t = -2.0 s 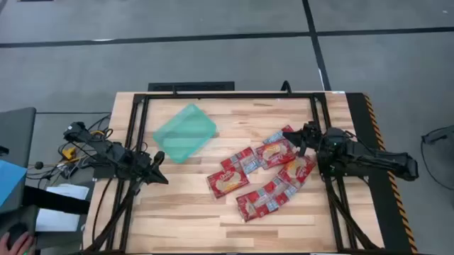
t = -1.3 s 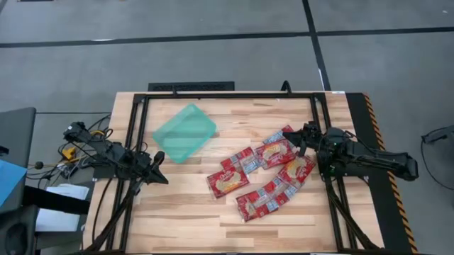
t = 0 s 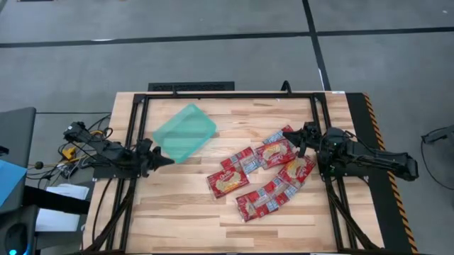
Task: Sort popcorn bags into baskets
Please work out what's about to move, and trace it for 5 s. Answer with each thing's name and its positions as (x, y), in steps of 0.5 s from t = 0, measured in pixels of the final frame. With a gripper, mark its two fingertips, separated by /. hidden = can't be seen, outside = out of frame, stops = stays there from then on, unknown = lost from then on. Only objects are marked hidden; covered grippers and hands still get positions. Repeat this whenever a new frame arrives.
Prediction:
red popcorn bag: (228, 181) (228, 181) (228, 181) (228, 181) (228, 181) (228, 181) (228, 182) (229, 182) (220, 172) (193, 126) (189, 121)
robot's left gripper: (174, 160)/(174, 160) (174, 149)/(174, 149) (171, 141)/(171, 141) (161, 128)/(159, 132) (197, 136)/(203, 151) (222, 164)/(226, 177) (223, 171)/(226, 183) (222, 181)/(223, 182) (224, 172)/(224, 172) (187, 123)/(188, 123) (188, 124)/(188, 124)
robot's right gripper: (282, 134)/(283, 133) (283, 133)/(283, 132) (283, 132)/(284, 131) (290, 123)/(291, 118) (288, 126)/(290, 120) (286, 132)/(288, 125) stops

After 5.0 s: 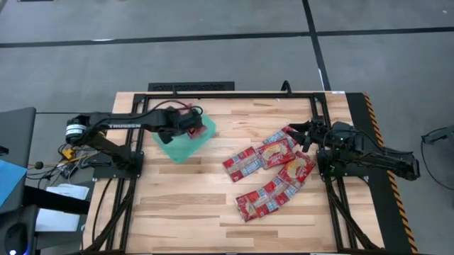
red and blue popcorn bag: (242, 164) (242, 164) (242, 164) (242, 164) (242, 164) (242, 164) (242, 165) (241, 166) (219, 139) (186, 135) (177, 138)
robot's left gripper: (188, 124)/(188, 124) (192, 125)/(192, 124) (192, 126)/(196, 122) (211, 128)/(217, 125) (234, 140)/(241, 146) (238, 153)/(245, 162) (234, 162)/(238, 168) (238, 164)/(238, 165) (222, 134)/(222, 134) (183, 135)/(183, 135) (173, 140)/(174, 139)

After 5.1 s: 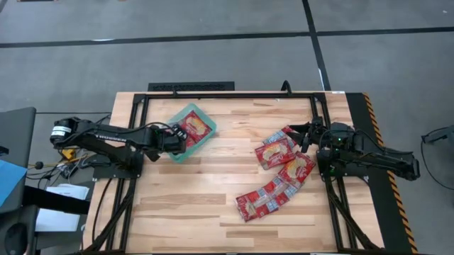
red popcorn bag: (275, 154) (275, 154) (275, 154) (275, 154) (276, 154) (276, 153) (273, 152) (262, 149) (243, 131) (210, 108) (194, 107)
robot's left gripper: (172, 140)/(172, 139) (169, 140)/(172, 138) (191, 133)/(198, 130) (244, 134)/(251, 139) (261, 141)/(268, 151) (259, 150)/(262, 156) (258, 152)/(258, 152) (250, 144)/(250, 144) (233, 124)/(233, 124) (201, 106)/(201, 106) (189, 112)/(189, 112)

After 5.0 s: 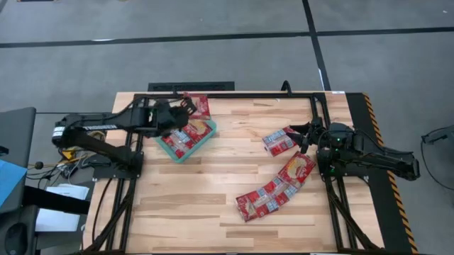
red popcorn bag: (194, 107) (190, 119) (192, 124) stops
robot's left gripper: (189, 112)/(189, 112) (188, 118)/(188, 118) (190, 120)/(190, 120) (192, 123)/(195, 119) (185, 136)/(185, 136) (184, 144)/(184, 144) (195, 139)/(195, 139) (197, 137)/(197, 137) (221, 119)/(225, 120) (253, 126)/(261, 132) (244, 117)/(251, 125)
robot's right gripper: (286, 133)/(290, 127) (286, 131)/(290, 125) (286, 131)/(290, 125) (286, 131)/(290, 125) (286, 131)/(290, 125) (286, 131)/(290, 125) (286, 131)/(290, 125) (286, 131)/(290, 125) (286, 131)/(290, 126) (287, 131)/(292, 126) (297, 130)/(298, 130)

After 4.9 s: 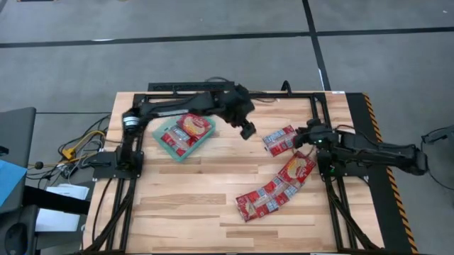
red and blue popcorn bag: (281, 141) (281, 141) (265, 154) (252, 168) (251, 168) (251, 168) (246, 169) (236, 170) (219, 164) (197, 152) (175, 140)
robot's left gripper: (249, 123)/(256, 131) (217, 104)/(226, 114) (194, 111)/(203, 122) (183, 122)/(194, 132) (211, 155)/(220, 160) (219, 166)/(226, 167) (223, 170)/(231, 171) (227, 171)/(234, 171) (230, 171)/(231, 171) (216, 146)/(216, 146) (174, 134)/(174, 134)
robot's right gripper: (295, 130)/(298, 129) (293, 134)/(294, 133) (270, 146)/(271, 145) (238, 148)/(238, 147) (270, 156)/(272, 153) (261, 163)/(265, 161) (250, 173)/(253, 172) (238, 177)/(241, 175) (240, 169)/(242, 167) (253, 151)/(255, 149) (252, 152)/(254, 150)

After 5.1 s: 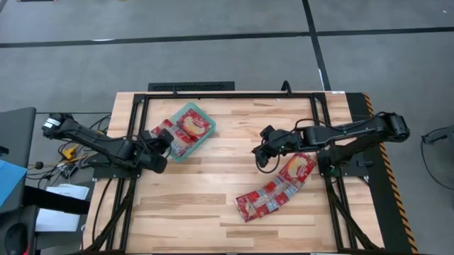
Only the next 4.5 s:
red popcorn bag: (297, 169) (297, 169) (297, 169) (297, 169) (287, 170) (269, 172) (260, 169) (256, 164) (245, 161) (224, 160)
red and blue popcorn bag: (279, 191) (279, 191) (279, 191) (279, 191) (273, 192) (262, 195) (258, 195) (258, 194) stops
red and blue popcorn bag: (257, 204) (257, 204) (257, 204) (257, 204) (253, 208) (248, 214) (245, 217) stops
robot's left gripper: (173, 137)/(174, 137) (173, 140)/(173, 140) (169, 142)/(174, 138) (179, 146)/(185, 143) (196, 153)/(201, 153) (198, 162)/(205, 161) (205, 164)/(211, 164) (207, 164)/(213, 164) stops
robot's right gripper: (252, 152)/(254, 150) (251, 151)/(253, 149) (252, 151)/(254, 149) (256, 154)/(258, 152) (298, 168)/(299, 167) (277, 179)/(277, 179) (246, 176)/(246, 176) (282, 161)/(282, 160) (270, 164)/(270, 163) (241, 164)/(242, 163)

